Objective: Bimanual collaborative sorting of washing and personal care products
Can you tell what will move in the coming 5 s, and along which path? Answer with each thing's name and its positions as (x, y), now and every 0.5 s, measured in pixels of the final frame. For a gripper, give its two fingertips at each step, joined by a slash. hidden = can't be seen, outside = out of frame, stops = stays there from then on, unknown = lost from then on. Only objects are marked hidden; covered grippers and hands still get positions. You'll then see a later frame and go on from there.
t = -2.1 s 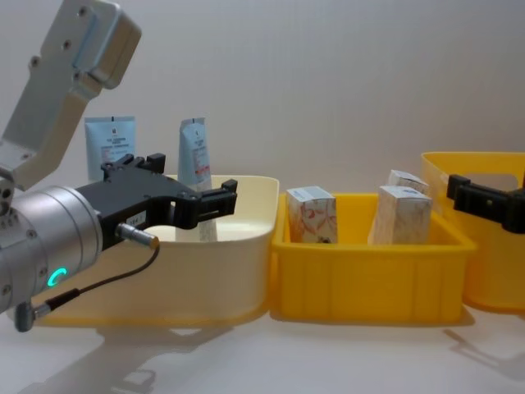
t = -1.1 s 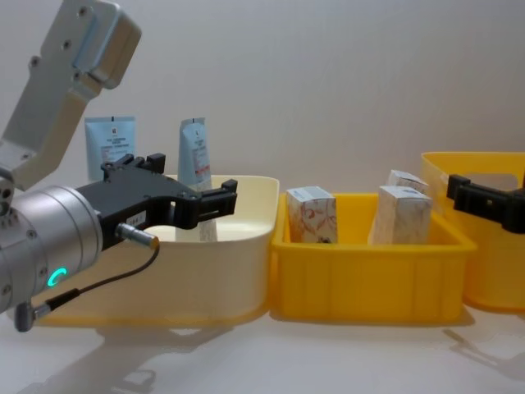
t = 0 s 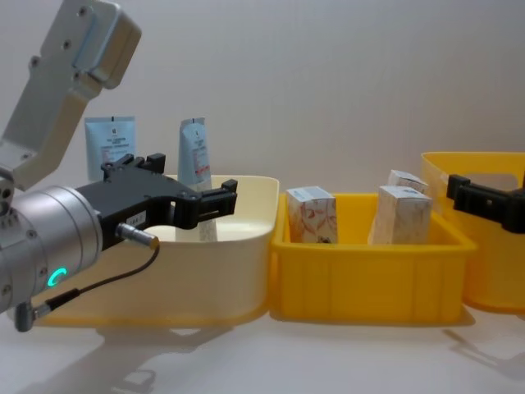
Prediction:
right gripper: (454, 185)/(523, 181) (434, 158)/(512, 149) (431, 121)/(514, 111) (404, 154)/(480, 147) (376, 172)/(453, 166) (356, 182)/(431, 178) (350, 195)/(427, 191) (346, 199)/(423, 197) (355, 197)/(431, 194) (364, 209)/(436, 208) (365, 209)/(435, 207)

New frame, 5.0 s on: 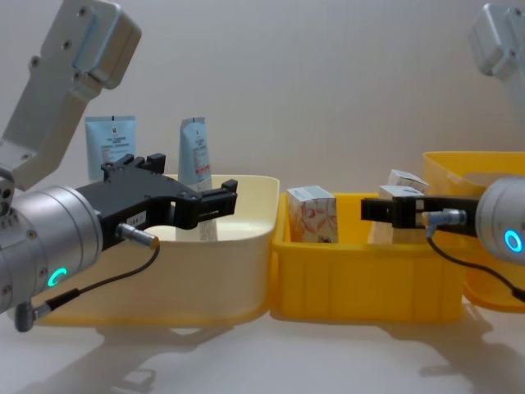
white patterned carton: (402, 240) (400, 240) (392, 239) (386, 231) (382, 213) (390, 165) (417, 71) hidden hidden hidden hidden
right gripper: (365, 209)/(435, 207) (357, 207)/(423, 204) (364, 205)/(414, 203) (367, 197)/(406, 196) (363, 179)/(403, 177) (374, 131)/(413, 129) (405, 36)/(446, 34) outside outside outside (471, 97)/(523, 95)

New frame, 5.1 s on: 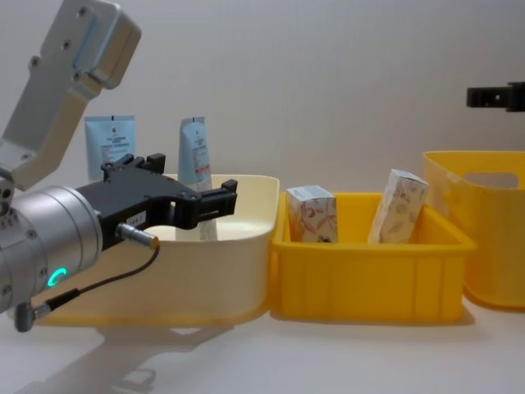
left gripper: (157, 161)/(231, 187) (157, 161)/(231, 187) (157, 161)/(231, 187) (157, 161)/(231, 187) (157, 152)/(229, 178) (156, 144)/(228, 168) (155, 133)/(224, 155) (160, 142)/(226, 160) (164, 156)/(228, 172) (156, 170)/(220, 188) (150, 176)/(215, 196)
right gripper: (471, 97)/(523, 95) (465, 100)/(523, 98) (459, 104)/(523, 101) (454, 108)/(523, 103) stops

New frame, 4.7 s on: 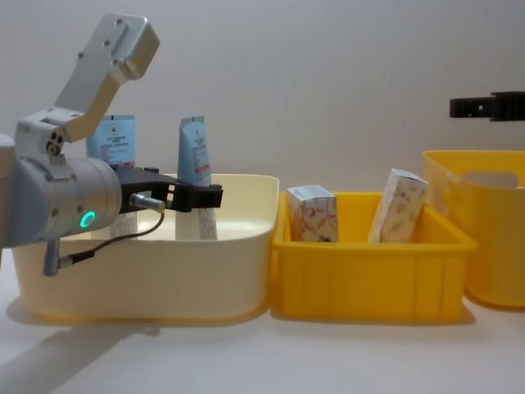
blue and white tube: (196, 199) (196, 199) (196, 199) (196, 199) (197, 199) (198, 199) (199, 199) (199, 199) (199, 198) (202, 178) (211, 135)
left gripper: (153, 174)/(217, 193) (148, 178)/(213, 198) (158, 182)/(221, 202) (167, 187)/(219, 202) (175, 192)/(216, 202) (180, 193)/(213, 201) (182, 194)/(212, 201) (182, 194)/(212, 201) (183, 192)/(212, 199) (186, 173)/(216, 180) (196, 132)/(226, 139)

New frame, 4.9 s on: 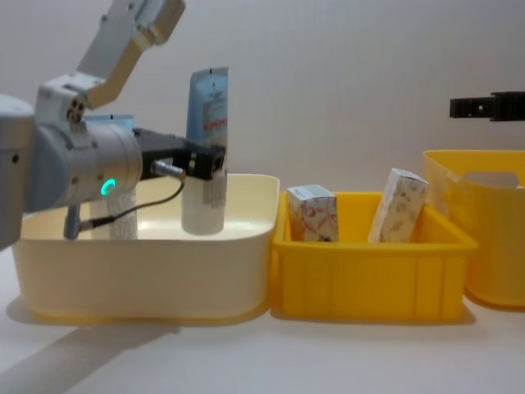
blue and white tube: (207, 151) (231, 70) (260, 13) (280, 0) (291, 1) (296, 3) (298, 6) (301, 12) (304, 17) stops
left gripper: (191, 148)/(221, 155) (216, 67)/(245, 72) (246, 10)/(275, 11) (267, 0)/(296, 0) (277, 0)/(306, 0) (282, 0)/(311, 0) (285, 0)/(314, 0) (287, 2)/(315, 2) (290, 7)/(317, 7) stops
right gripper: (454, 108)/(523, 103) (450, 105)/(519, 100) (423, 87)/(488, 80) (391, 59)/(447, 43) (371, 60)/(416, 27) (359, 79)/(399, 29) (347, 96)/(390, 44) (330, 103)/(379, 61) (317, 87)/(370, 53) (313, 78)/(366, 46) (307, 81)/(360, 51)

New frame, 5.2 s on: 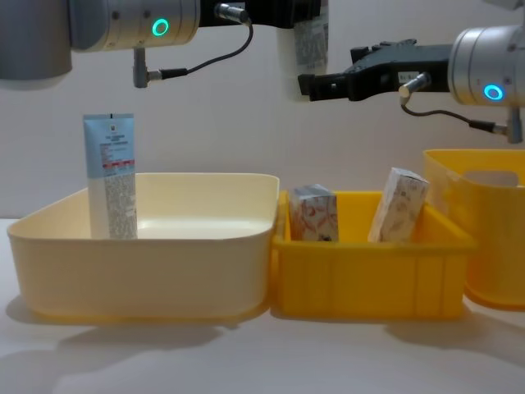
left gripper: (288, 7)/(316, 7) (287, 4)/(315, 5) (287, 5)/(315, 6) (285, 6)/(313, 7) (285, 6)/(313, 7) (284, 6)/(313, 7) (284, 6)/(313, 7) (283, 6)/(314, 7) (277, 5)/(318, 7) (271, 5)/(324, 8) (259, 4)/(334, 8)
right gripper: (304, 85)/(357, 57) (290, 79)/(342, 53) (279, 86)/(330, 62) (262, 86)/(315, 62) (257, 80)/(309, 57) (258, 77)/(303, 58) stops

